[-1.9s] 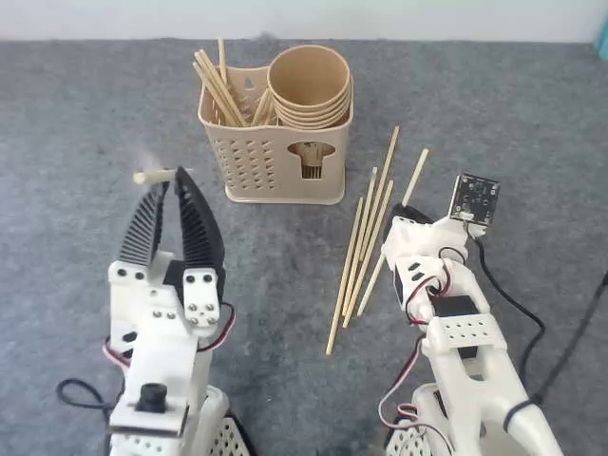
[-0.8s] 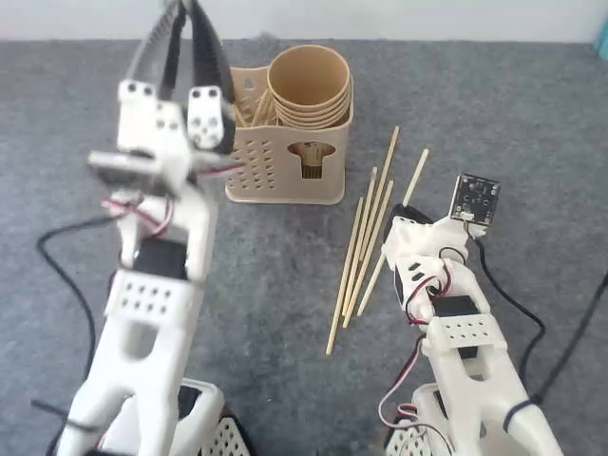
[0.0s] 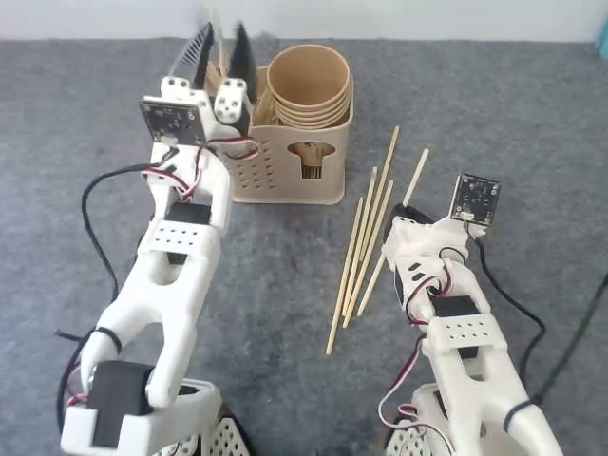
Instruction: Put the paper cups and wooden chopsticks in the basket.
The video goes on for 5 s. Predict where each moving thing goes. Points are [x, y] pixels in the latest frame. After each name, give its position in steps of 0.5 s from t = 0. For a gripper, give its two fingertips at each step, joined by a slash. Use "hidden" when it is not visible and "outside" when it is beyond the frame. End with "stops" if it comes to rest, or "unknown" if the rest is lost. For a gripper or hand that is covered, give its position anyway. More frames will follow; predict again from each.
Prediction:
wooden chopstick: [224, 74] [252, 114] [252, 113] [252, 113] [252, 113] [252, 113] [252, 113] hidden hidden hidden hidden
wooden chopstick: [392, 233] [392, 233] [402, 231] [420, 182] [398, 138] [312, 55] [253, 17] [217, 30] [223, 48] [226, 67] [227, 86]
left gripper: [210, 22]/[240, 23] [158, 48]/[181, 46] [93, 134]/[115, 130] [132, 196]/[145, 193] [156, 233]/[165, 231] [157, 233]/[167, 231] [161, 228]/[169, 227] [162, 228]/[192, 223] stops
right gripper: [399, 204]/[408, 206] [399, 204]/[408, 206] [409, 202]/[419, 205] [422, 167]/[435, 167] [395, 129]/[410, 125] [300, 48]/[315, 41] [231, 0]/[244, 0] [197, 0]/[208, 0] [201, 16]/[212, 12] [223, 44]/[232, 39] [269, 90]/[278, 86]

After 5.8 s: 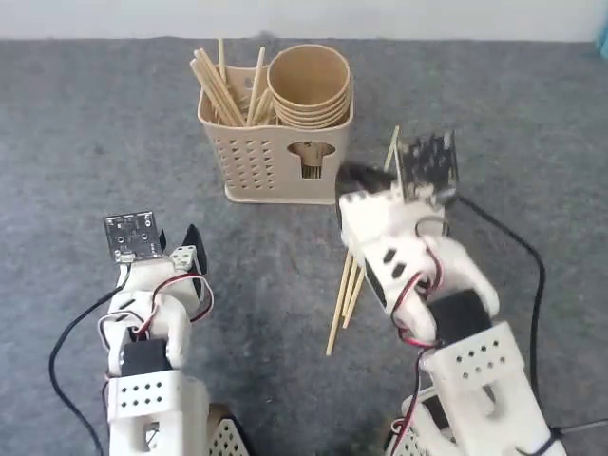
wooden chopstick: [369, 254] [369, 254] [369, 254] [369, 254] [369, 254] [370, 257] [376, 267] [384, 280] [392, 294] [396, 299] [397, 299]
left gripper: [162, 229]/[192, 224] [164, 232]/[193, 227] [166, 235]/[194, 229] [166, 236]/[195, 230] [166, 236]/[195, 230] [166, 236]/[195, 230] [178, 238]/[209, 234] [197, 242]/[233, 242] [216, 246]/[257, 250] [247, 248]/[287, 254] [286, 248]/[320, 255]
right gripper: [343, 163]/[351, 162] [356, 191]/[369, 189] [370, 219]/[386, 217] [375, 223]/[391, 221] [374, 222]/[390, 220] [376, 221]/[387, 221] [382, 227]/[391, 228] [391, 238]/[400, 240] [400, 249]/[409, 251] [405, 253]/[414, 255] [408, 251]/[416, 253]

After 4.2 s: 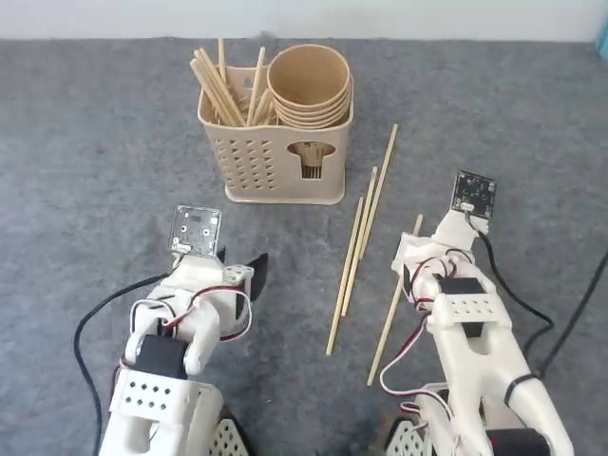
wooden chopstick: [395, 299] [397, 299] [398, 299] [399, 298] [399, 298] [399, 298] [399, 298] [400, 297] [401, 289] [400, 276] [400, 276]
wooden chopstick: [345, 276] [345, 276] [345, 276] [344, 275] [338, 275] [333, 274] [324, 277] [311, 264] [285, 217] [243, 152] [203, 66]
left gripper: [224, 248]/[267, 253] [263, 248]/[300, 254] [301, 248]/[333, 255] [332, 248]/[358, 257] [332, 251]/[350, 257] [332, 254]/[342, 257] [329, 258]/[337, 262] [320, 243]/[328, 247] [290, 196]/[299, 197] [239, 138]/[249, 136] [195, 55]/[206, 54]
right gripper: [404, 254]/[412, 256] [406, 252]/[415, 254] [409, 251]/[417, 253] [410, 250]/[419, 252] [410, 250]/[419, 252] [410, 250]/[419, 252] [410, 250]/[419, 252] [414, 244]/[423, 246] [417, 228]/[427, 230] [413, 216]/[423, 218] [413, 216]/[423, 218]

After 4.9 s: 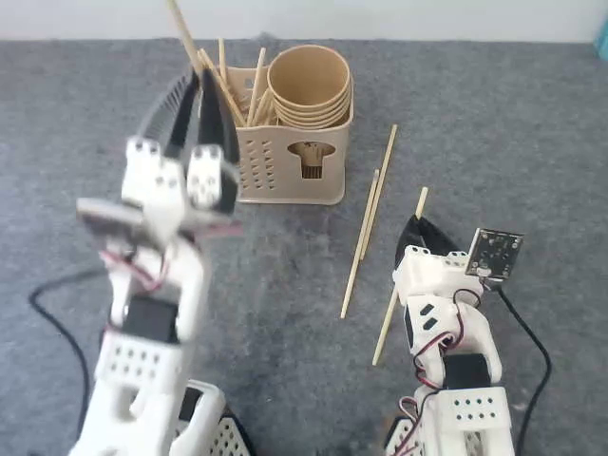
wooden chopstick: [400, 276] [400, 276] [400, 276] [401, 277] [404, 265] [404, 208] [358, 153] [285, 21] hidden hidden [226, 118]
wooden chopstick: [202, 76] [207, 24] hidden hidden [222, 126] stops
left gripper: [195, 69]/[206, 67] [196, 0]/[205, 0] [210, 22]/[261, 22] [181, 127]/[208, 126] [168, 218]/[176, 216] [208, 245]/[216, 245] [208, 254]/[217, 256] [206, 253]/[216, 253] [186, 246]/[231, 243] stops
right gripper: [413, 216]/[423, 218] [413, 216]/[423, 218] [413, 216]/[423, 218] [413, 216]/[423, 218] [412, 205]/[422, 206] [399, 153]/[410, 151] [337, 106]/[350, 102] [260, 0]/[274, 0] [147, 0]/[161, 0] [143, 0]/[176, 0] [169, 0]/[207, 0]

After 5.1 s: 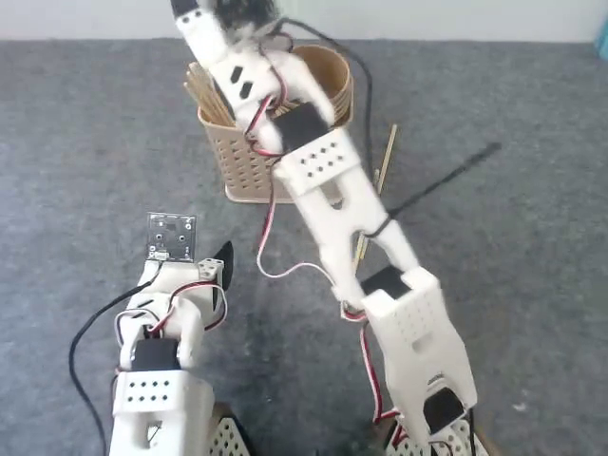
wooden chopstick: [378, 191] [378, 191] [378, 191] [378, 191] [378, 191] [377, 191] [374, 193] [374, 194] [375, 194] [381, 204] [393, 227]
right gripper: [175, 0]/[213, 0] [295, 63]/[330, 61] [377, 128]/[407, 124] [382, 177]/[407, 174] [378, 186]/[399, 184] [377, 185]/[398, 182] [369, 191]/[389, 189] [367, 196]/[385, 193] [368, 198]/[381, 197] [376, 209]/[384, 209] [389, 232]/[397, 232]

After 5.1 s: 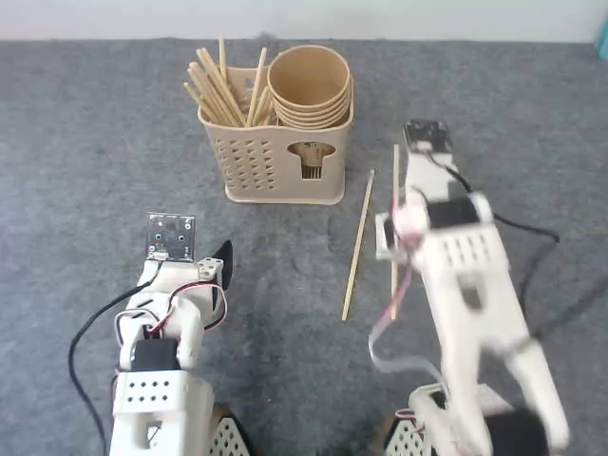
wooden chopstick: [395, 232] [448, 245] [467, 240] [469, 238] [469, 238] [469, 238] [469, 238] [472, 234] [485, 163] [484, 139] [485, 138]
wooden chopstick: [358, 245] [358, 245] [358, 245] [358, 245] [357, 244] [351, 241] [360, 267] [322, 198] [176, 118] [133, 92] [161, 44]
left gripper: [185, 244]/[230, 241] [210, 242]/[254, 244] [279, 244]/[318, 256] [328, 247]/[359, 262] [346, 237]/[370, 249] [350, 233]/[357, 237] [368, 252]/[375, 256] [314, 202]/[324, 204] [175, 124]/[185, 124] [137, 98]/[149, 96] [147, 30]/[157, 29]
right gripper: [391, 237]/[400, 237] [440, 261]/[448, 263] [456, 255]/[465, 257] [458, 252]/[466, 255] [458, 252]/[466, 255] [458, 252]/[466, 255] [458, 252]/[466, 255] [460, 249]/[468, 252] [465, 187]/[476, 190] [449, 170]/[462, 172] [449, 170]/[463, 172]

